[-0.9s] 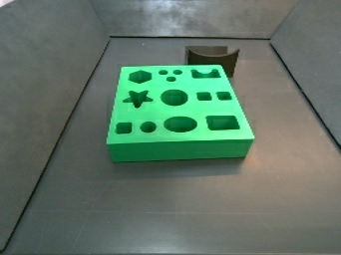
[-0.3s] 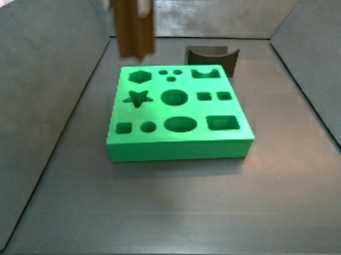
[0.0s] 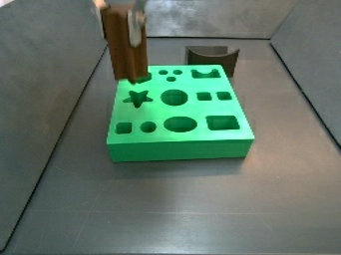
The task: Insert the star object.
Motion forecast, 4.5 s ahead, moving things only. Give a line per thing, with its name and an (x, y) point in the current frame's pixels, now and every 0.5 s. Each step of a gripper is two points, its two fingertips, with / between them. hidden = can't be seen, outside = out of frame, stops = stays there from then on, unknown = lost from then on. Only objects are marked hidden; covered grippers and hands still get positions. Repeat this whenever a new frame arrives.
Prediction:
brown star-shaped peg: (126, 43) (127, 76) (128, 73) (131, 72) (134, 71) (135, 71) (136, 71) (138, 71) (122, 85) (117, 96)
green shape-sorter board: (178, 113) (178, 113) (178, 113) (179, 113) (180, 112) (180, 111) (180, 111) (180, 111) (166, 111) (156, 113)
robot gripper: (105, 38)/(136, 46) (109, 73)/(134, 80) (111, 70)/(136, 78) (114, 69)/(138, 76) (117, 67)/(139, 75) (118, 67)/(140, 75) (119, 67)/(143, 75) (121, 68)/(145, 75) (106, 82)/(128, 90) (102, 93)/(121, 101)

